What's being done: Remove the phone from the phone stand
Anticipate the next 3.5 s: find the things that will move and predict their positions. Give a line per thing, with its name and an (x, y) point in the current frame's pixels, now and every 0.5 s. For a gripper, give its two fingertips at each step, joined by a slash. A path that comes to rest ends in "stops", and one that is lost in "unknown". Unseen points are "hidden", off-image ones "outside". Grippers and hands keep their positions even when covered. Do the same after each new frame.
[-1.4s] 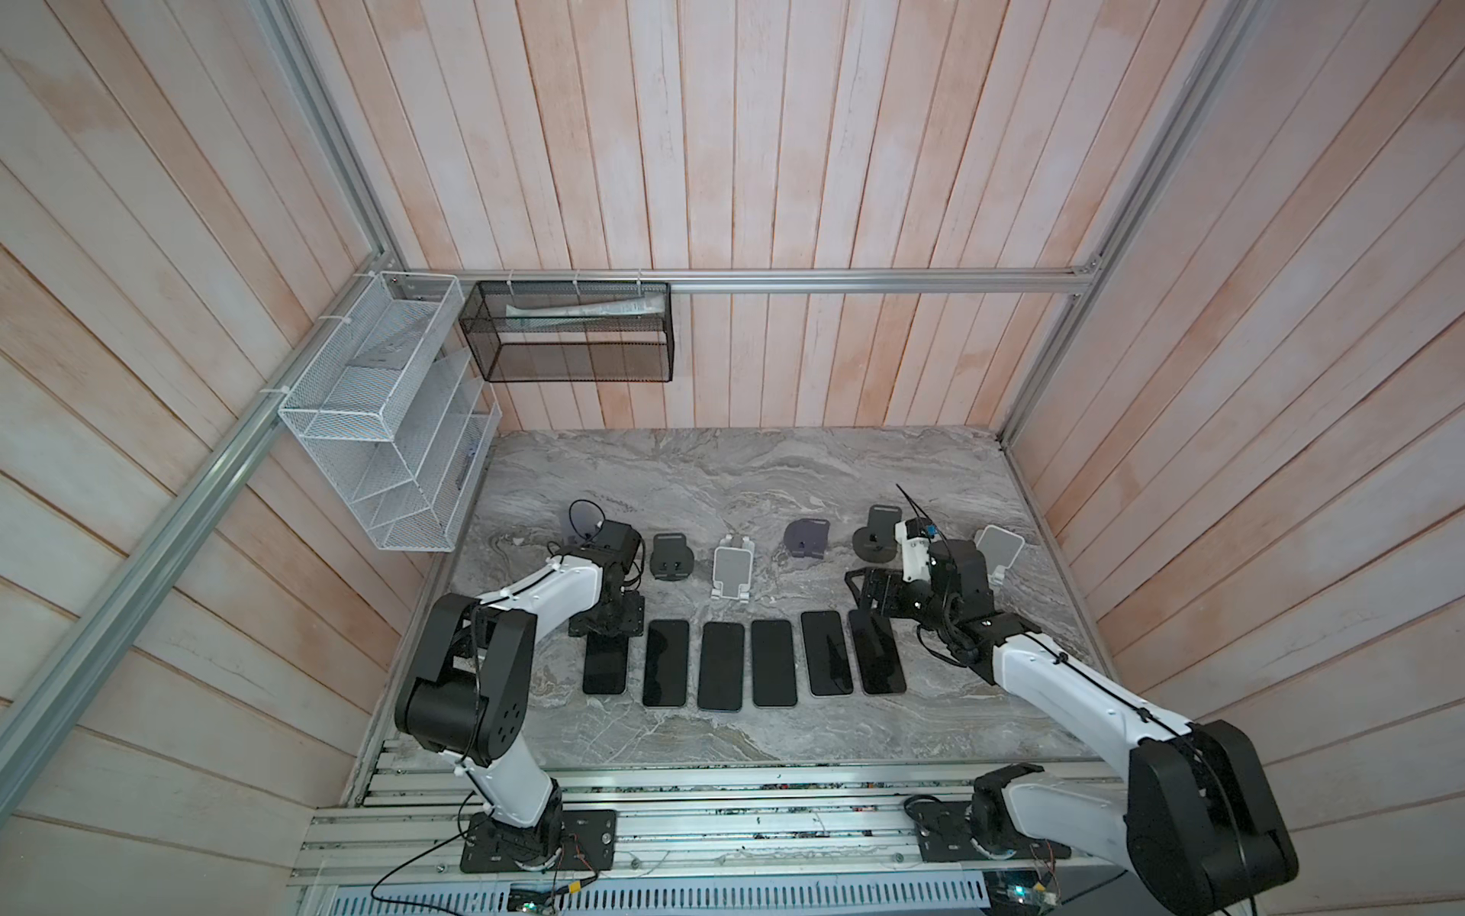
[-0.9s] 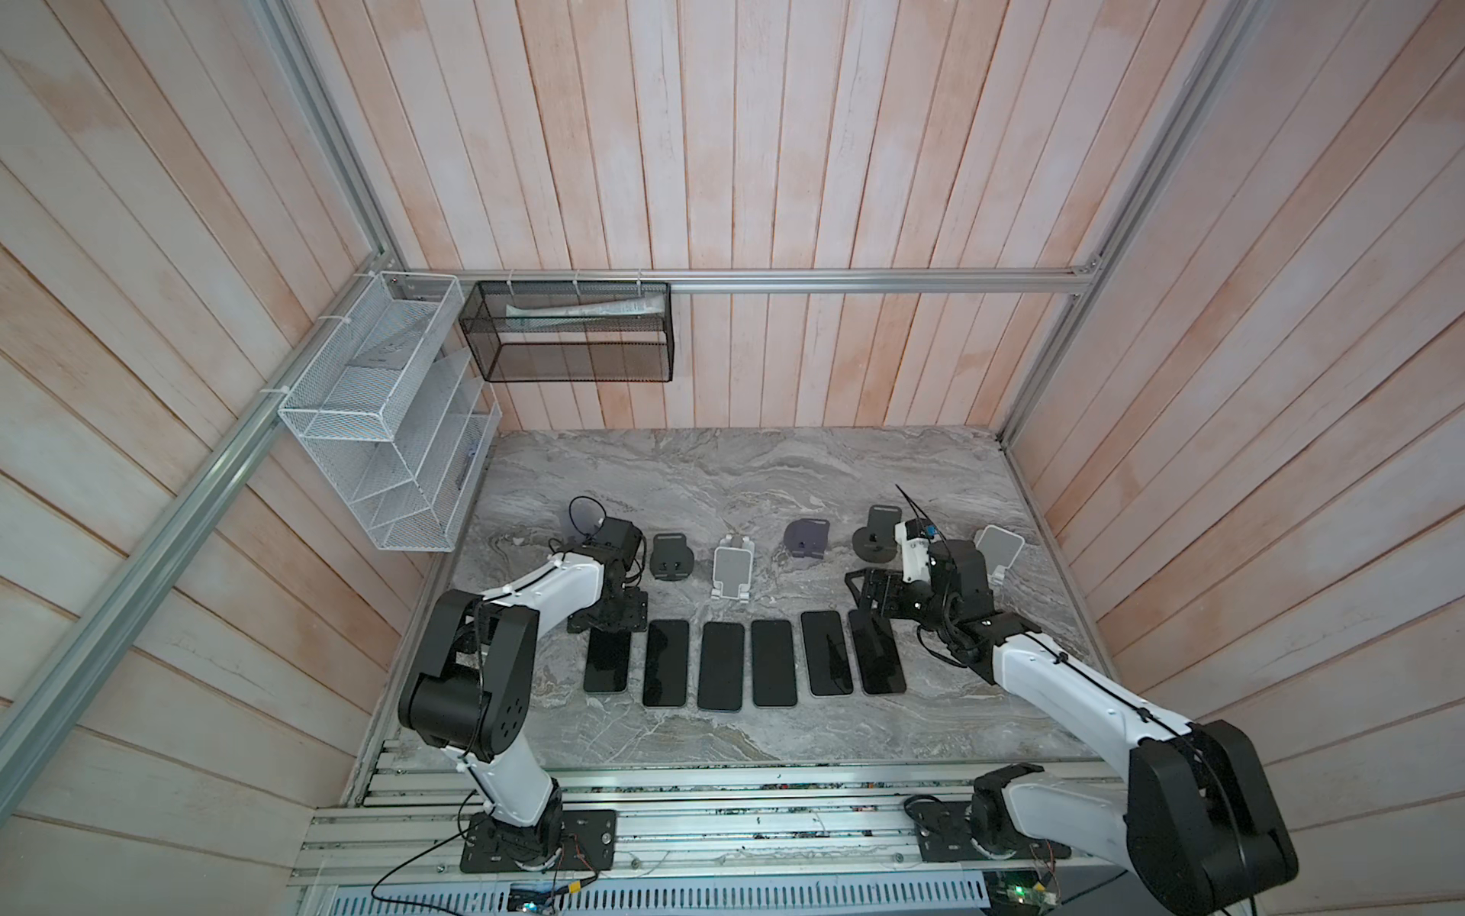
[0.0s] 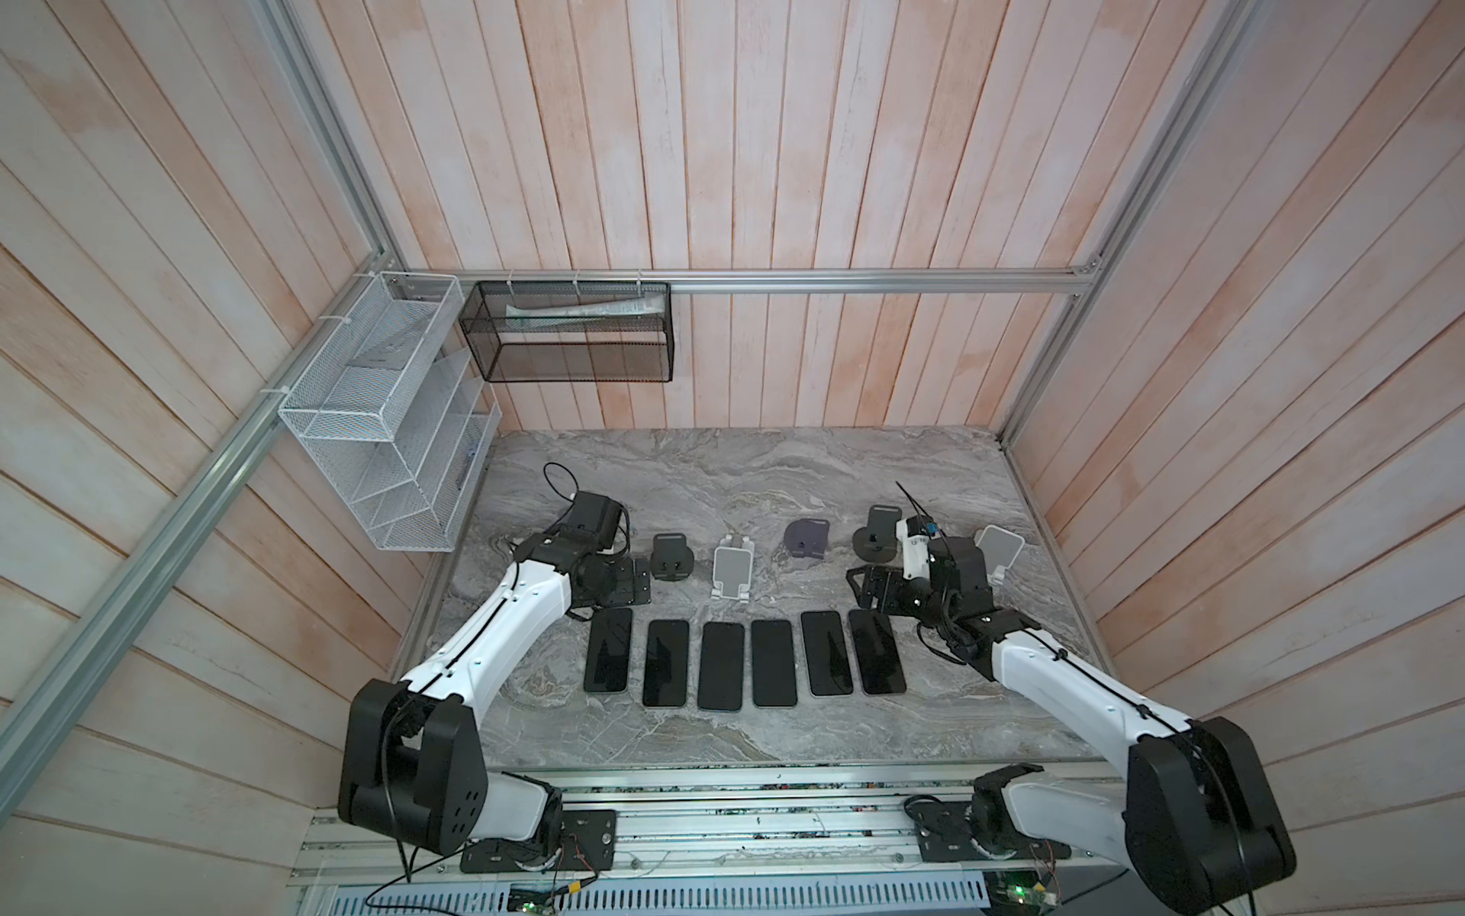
left gripper: (586, 598)/(648, 598) (572, 534)/(632, 531) (552, 550)/(616, 547) (524, 563)/(588, 561) stops
right gripper: (863, 609)/(847, 575) (858, 595)/(842, 556) (881, 582)/(874, 534) (902, 591)/(902, 540) (902, 605)/(900, 552) (909, 602)/(910, 552) (917, 598)/(921, 552) (925, 595)/(932, 552)

